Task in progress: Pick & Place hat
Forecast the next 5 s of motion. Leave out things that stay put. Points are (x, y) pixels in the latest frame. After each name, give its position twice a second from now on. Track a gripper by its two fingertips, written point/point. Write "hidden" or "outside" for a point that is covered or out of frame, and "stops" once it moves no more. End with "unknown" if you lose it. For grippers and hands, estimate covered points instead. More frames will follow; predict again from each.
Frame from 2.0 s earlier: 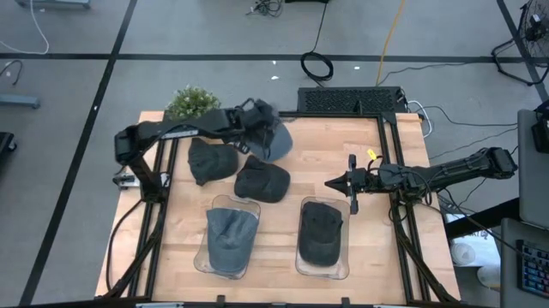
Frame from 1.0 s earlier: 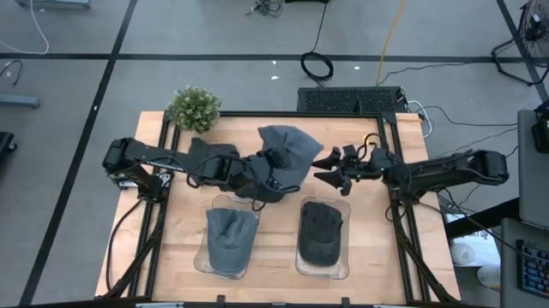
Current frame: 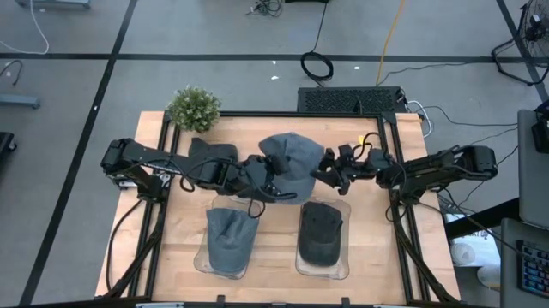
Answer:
blue-gray cap: (292, 166) (299, 166) (301, 163) (300, 156) (298, 167) (296, 175) (272, 189) (248, 203) (227, 219) (225, 241) (229, 252)
robot's left gripper: (289, 157)/(289, 157) (289, 155)/(289, 156) (275, 131)/(275, 138) (265, 151)/(268, 165) (274, 156)/(274, 168) (274, 164)/(271, 176) (270, 179)/(270, 180) (233, 162)/(233, 163) (206, 229)/(206, 230) (203, 252)/(203, 253) (207, 260)/(207, 260)
robot's right gripper: (310, 173)/(307, 166) (308, 182)/(307, 179) (308, 184)/(308, 183) (308, 177)/(308, 177) (305, 189)/(305, 189) (306, 193)/(306, 193) (302, 186)/(301, 182) (306, 180)/(306, 166) (311, 175)/(311, 162) (312, 171)/(312, 159) (311, 167)/(312, 155)

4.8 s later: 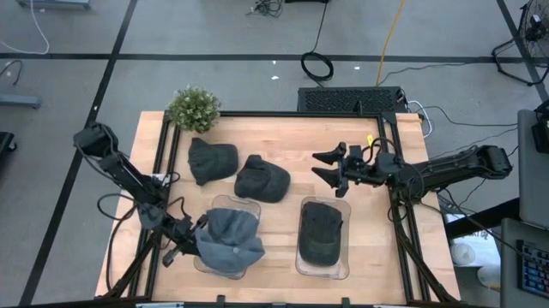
blue-gray cap: (229, 252) (228, 252) (236, 242) (233, 239) (232, 237) (233, 237) (232, 236) (229, 235) (223, 229) stops
clear plastic tray: (228, 237) (228, 237) (232, 234) (228, 233) (226, 232) (225, 232) (224, 232) (223, 231) (219, 225) stops
robot's left gripper: (208, 258)/(208, 258) (208, 260)/(208, 260) (221, 250)/(219, 254) (224, 243)/(217, 255) (224, 242)/(216, 254) (225, 242)/(220, 253) (219, 235)/(219, 248) (205, 227)/(209, 239) (197, 221)/(203, 232) (198, 214)/(204, 226) (191, 213)/(197, 224)

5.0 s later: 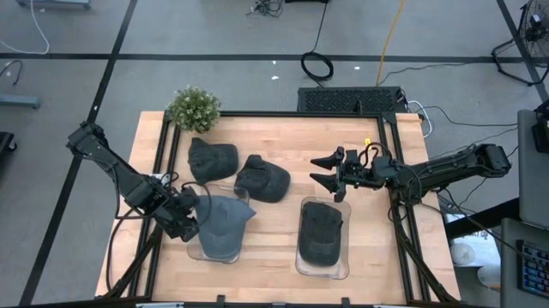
robot's left gripper: (191, 213)/(197, 224) (209, 219)/(211, 233) (205, 221)/(206, 227) (214, 229)/(214, 230) (224, 239)/(224, 239) (224, 241)/(224, 241) (217, 220)/(217, 221) (197, 166)/(202, 172) (195, 149)/(203, 163) (197, 150)/(203, 162) (193, 157)/(197, 169)
robot's right gripper: (309, 174)/(310, 162) (309, 174)/(310, 162) (309, 174)/(310, 162) (309, 175)/(310, 163) (309, 175)/(310, 163) (309, 175)/(310, 163) (309, 175)/(310, 163) (309, 183)/(310, 169) (310, 201)/(309, 185) (312, 210)/(310, 193) (312, 210)/(310, 194)

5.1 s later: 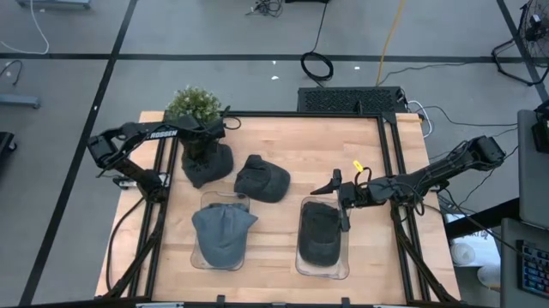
black cap: (207, 163) (198, 157) (221, 149) (244, 164) (267, 179) (274, 185) (271, 185) (273, 191) (276, 195) (280, 194) (287, 202)
robot's left gripper: (192, 160)/(196, 170) (186, 157)/(186, 157) (207, 140)/(207, 140) (236, 154)/(235, 154) (264, 169)/(264, 169) (267, 171)/(267, 171) (263, 168)/(263, 168) (269, 181)/(269, 181) (271, 185)/(271, 185) (274, 181)/(274, 182) (251, 162)/(251, 175)
robot's right gripper: (312, 210)/(310, 194) (312, 209)/(310, 193) (311, 201)/(311, 185) (304, 187)/(306, 176) (291, 191)/(291, 182) (291, 200)/(288, 189) (291, 202)/(288, 191) (293, 204)/(289, 193) (291, 201)/(289, 190) (285, 209)/(284, 206) (291, 213)/(291, 213)

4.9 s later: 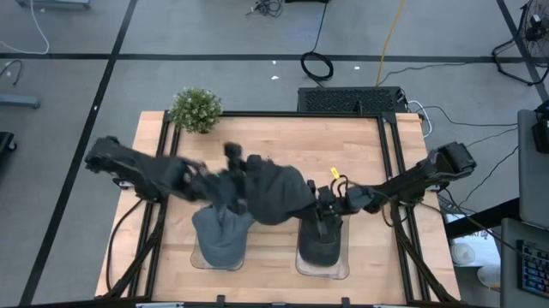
black cap: (279, 194) (317, 232) (317, 236) (318, 239) (322, 239) (327, 239) (327, 238) (328, 237) (328, 237) (324, 234) (319, 230)
black cap: (320, 234) (320, 234) (318, 232) (316, 231) (319, 229) (320, 229) (320, 229) (320, 229) (320, 229) (317, 227) (312, 223)
clear plastic tray: (323, 238) (323, 238) (321, 235) (321, 233) (324, 231) (325, 231) (325, 231) (325, 231) (325, 231) (322, 228) (317, 224)
robot's left gripper: (262, 166)/(262, 175) (212, 144)/(212, 161) (208, 143)/(207, 161) (217, 149)/(217, 166) (226, 154)/(226, 170) (233, 157)/(232, 174) stops
robot's right gripper: (287, 213)/(287, 213) (329, 244)/(329, 244) (335, 259)/(335, 259) (330, 252)/(330, 252) (329, 254)/(328, 246) (331, 251)/(329, 240) (334, 233)/(332, 220) (334, 229)/(331, 215) (324, 250)/(324, 250) (337, 230)/(337, 230) (325, 233)/(325, 233)

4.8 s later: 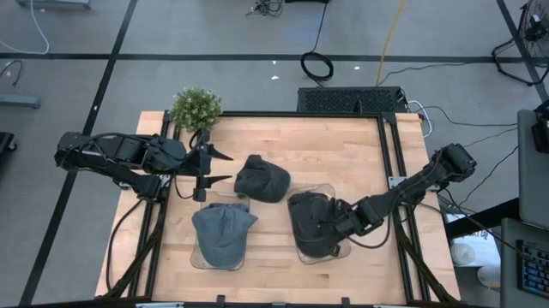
black cap: (262, 180) (262, 180) (262, 180) (262, 180) (261, 180) (261, 180) (261, 170) (262, 158) (264, 168) (267, 175) (274, 178)
robot's left gripper: (233, 160)/(232, 176) (239, 154)/(240, 171) (240, 153)/(240, 170) (237, 160)/(239, 174) (248, 155)/(248, 170) (254, 171)/(252, 183) (252, 163)/(251, 164) (252, 149)/(252, 149) (259, 166)/(258, 166) (262, 167)/(262, 168) (253, 153)/(254, 165)
robot's right gripper: (325, 232)/(325, 232) (316, 236)/(316, 236) (300, 230)/(300, 230) (296, 224)/(296, 219) (300, 232)/(298, 214) (302, 231)/(300, 215) (299, 226)/(298, 211) (292, 197)/(295, 186) (285, 183)/(286, 174) (277, 191)/(276, 185) (280, 192)/(280, 192)

